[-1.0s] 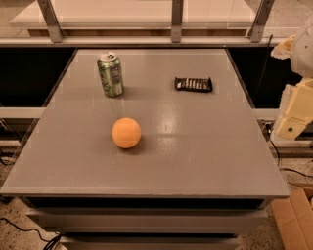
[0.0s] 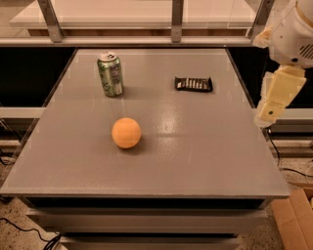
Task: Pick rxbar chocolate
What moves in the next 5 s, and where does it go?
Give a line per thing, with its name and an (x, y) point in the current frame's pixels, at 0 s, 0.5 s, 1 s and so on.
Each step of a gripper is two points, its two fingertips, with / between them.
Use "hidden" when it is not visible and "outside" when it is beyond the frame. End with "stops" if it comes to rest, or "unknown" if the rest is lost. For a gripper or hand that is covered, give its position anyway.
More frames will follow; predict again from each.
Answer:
robot gripper: (260, 124)/(253, 43) (242, 113)/(233, 39) (227, 106)/(216, 43) (219, 104)/(208, 47) (210, 103)/(201, 50) (206, 99)/(196, 50) (203, 99)/(193, 52) (201, 102)/(192, 57) (200, 106)/(192, 62) (199, 111)/(191, 68) (199, 114)/(190, 72)

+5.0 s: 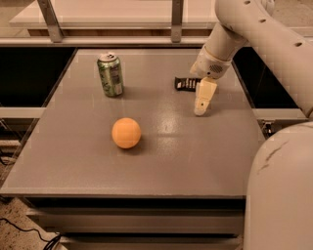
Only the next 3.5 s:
black rxbar chocolate bar: (194, 84) (194, 84) (194, 84) (197, 96) (198, 99) (197, 97) (196, 89) (196, 81)
robot gripper: (199, 114)/(190, 72) (198, 115)/(189, 75) (198, 115)/(189, 78) (196, 109)/(190, 91) (194, 105)/(190, 94) (193, 104)/(189, 92) (193, 96)/(188, 83) (193, 88)/(188, 75)

